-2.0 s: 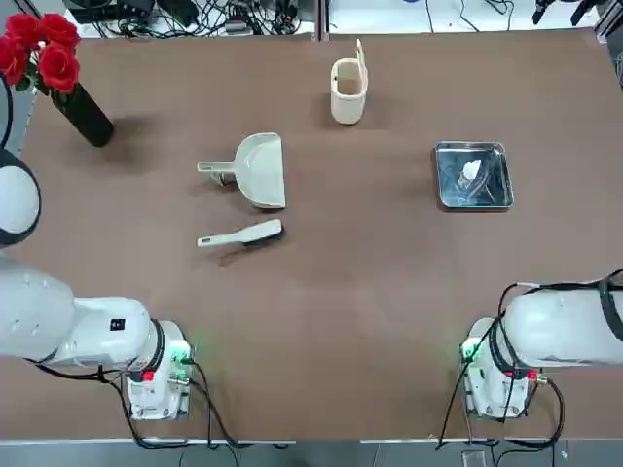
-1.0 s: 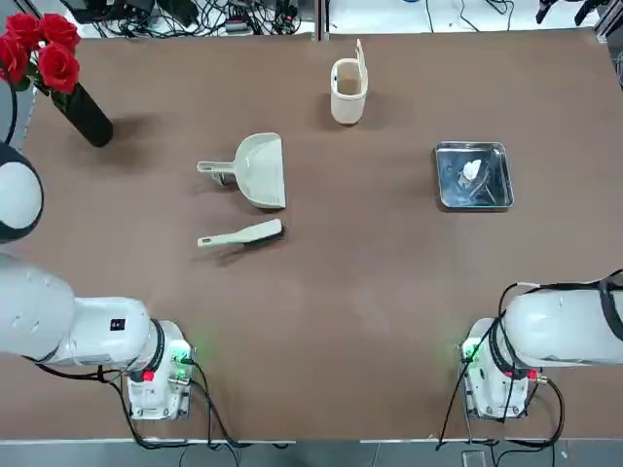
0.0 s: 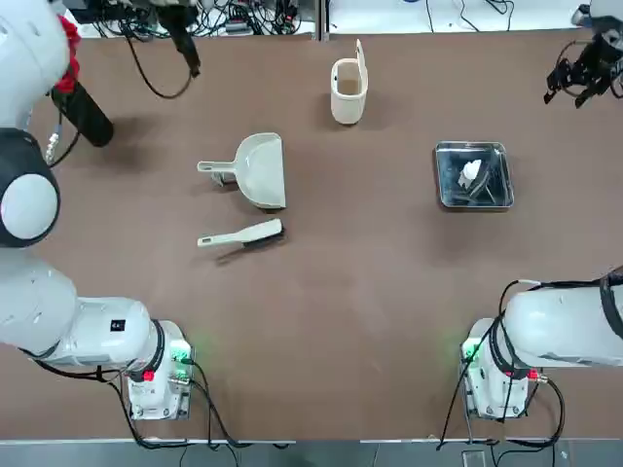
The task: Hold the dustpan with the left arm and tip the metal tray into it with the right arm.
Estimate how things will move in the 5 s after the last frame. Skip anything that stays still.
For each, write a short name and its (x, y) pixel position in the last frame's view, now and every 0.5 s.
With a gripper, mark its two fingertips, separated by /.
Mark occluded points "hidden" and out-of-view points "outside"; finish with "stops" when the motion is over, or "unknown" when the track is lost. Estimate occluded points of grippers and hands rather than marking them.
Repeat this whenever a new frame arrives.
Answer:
pale green dustpan: (255, 170) (255, 170) (255, 170) (255, 170) (255, 170) (255, 170) (255, 170) (256, 165) (263, 153) (290, 153) (316, 151)
metal tray: (474, 175) (474, 175) (474, 175) (474, 175) (474, 175) (474, 175) (474, 175) (472, 174) (469, 165) (473, 138) (472, 114)
crumpled white paper: (471, 170) (471, 170) (471, 170) (471, 170) (471, 170) (471, 170) (471, 170) (470, 169) (466, 160) (469, 133) (467, 109)
left gripper: (196, 76)/(198, 62) (204, 112)/(208, 95) (212, 147)/(218, 127) (220, 183)/(228, 160) (221, 180)/(227, 162) (222, 178)/(225, 165) (223, 175)/(225, 166) (223, 169)/(225, 161) (229, 155)/(231, 146) (254, 150)/(256, 141) (281, 150)/(283, 141)
right gripper: (546, 102)/(577, 107) (532, 122)/(555, 128) (517, 142)/(532, 149) (502, 162)/(510, 170) (500, 165)/(506, 172) (498, 168)/(503, 173) (496, 170)/(500, 174) (493, 169)/(497, 173) (489, 158)/(493, 162) (494, 132)/(498, 136) (498, 104)/(502, 108)

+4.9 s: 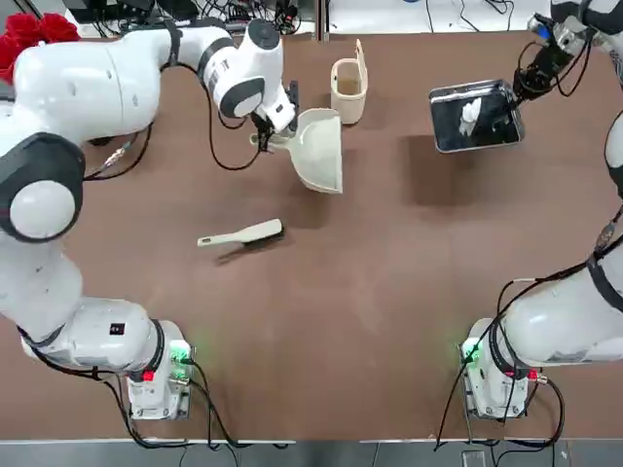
pale green dustpan: (311, 149) (334, 158) (342, 167) stops
metal tray: (476, 116) (454, 108) (426, 111) (407, 120) (397, 134) (391, 144) (388, 145) (385, 146) (386, 144) (391, 138) (408, 115)
crumpled white paper: (471, 111) (448, 103) (399, 107) (374, 116) (365, 132) (358, 149) (354, 165) (349, 182) (347, 192) stops
left gripper: (275, 148)/(277, 139) (303, 159)/(305, 150) (313, 168)/(315, 159) (315, 172)/(317, 164) stops
right gripper: (501, 107)/(505, 111) (483, 91)/(487, 95) (458, 85)/(462, 89) (439, 89)/(443, 93) (423, 102)/(427, 106) (412, 112)/(416, 116) (405, 115)/(409, 119) (398, 118)/(402, 122) (398, 116)/(401, 119) (406, 105)/(410, 109) (429, 80)/(433, 84)

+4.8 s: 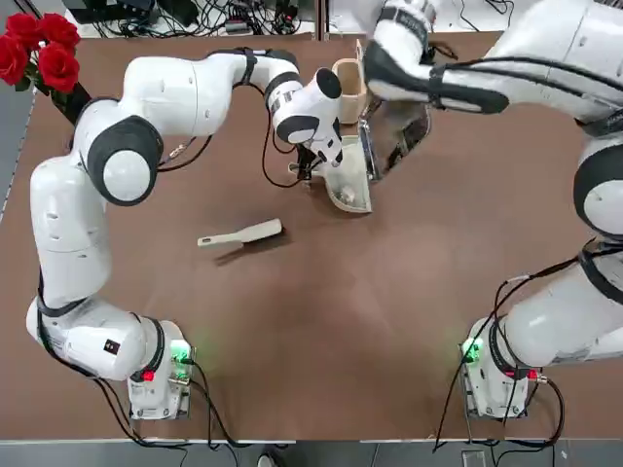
pale green dustpan: (343, 173) (342, 169) (339, 157) (333, 137) (313, 99) (285, 52) (284, 28) (291, 26) (300, 21) (309, 21) (311, 26)
metal tray: (394, 134) (428, 87) (462, 73) (490, 103) (495, 136) (488, 162) (477, 177) (474, 183) (473, 183) stops
crumpled white paper: (347, 195) (347, 191) (345, 180) (340, 161) (324, 121) (304, 71) (303, 52) (308, 49) (317, 44) (322, 47) (328, 54)
left gripper: (315, 175)/(317, 166) (315, 172)/(317, 163) (311, 160)/(313, 152) (301, 140)/(303, 131) (277, 106)/(279, 96) (244, 64)/(246, 54) (246, 42)/(248, 32) (253, 37)/(256, 28) (266, 31)/(269, 22) (275, 29)/(278, 21) (279, 31)/(282, 23)
right gripper: (411, 99)/(415, 103) (456, 51)/(460, 54) (495, 43)/(499, 47) (521, 87)/(525, 91) (523, 129)/(527, 133) (512, 160)/(516, 163) (500, 175)/(503, 178) (497, 180)/(501, 183) (497, 177)/(501, 182) (495, 172)/(502, 180) (496, 168)/(506, 178)

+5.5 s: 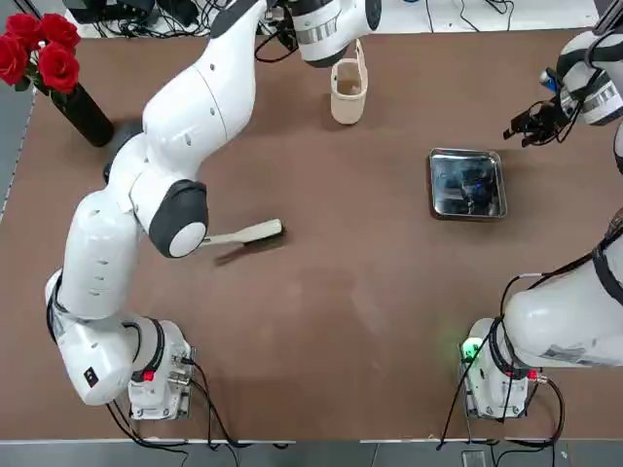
pale green dustpan: (315, 31) (308, 37) (301, 43) (288, 58) (266, 93) (255, 128) (258, 148) (261, 164) stops
left gripper: (284, 30)/(287, 22) (273, 36)/(276, 28) (263, 42)/(265, 34) (247, 59)/(249, 49) (227, 95)/(229, 86) (220, 130)/(222, 120) (223, 149)/(225, 140) (226, 166)/(228, 155) (226, 169)/(230, 153) (217, 160)/(229, 135) (173, 111)/(195, 105)
right gripper: (504, 136)/(524, 145) (516, 94)/(543, 100) (528, 52)/(563, 54) (537, 25)/(576, 24) (540, 20)/(579, 18) stops

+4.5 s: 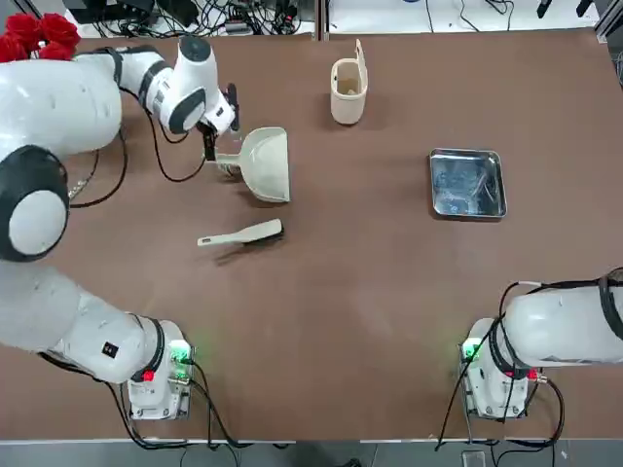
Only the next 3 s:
left gripper: (217, 160)/(229, 135) (173, 111)/(195, 105) (128, 62)/(161, 74) outside outside outside outside

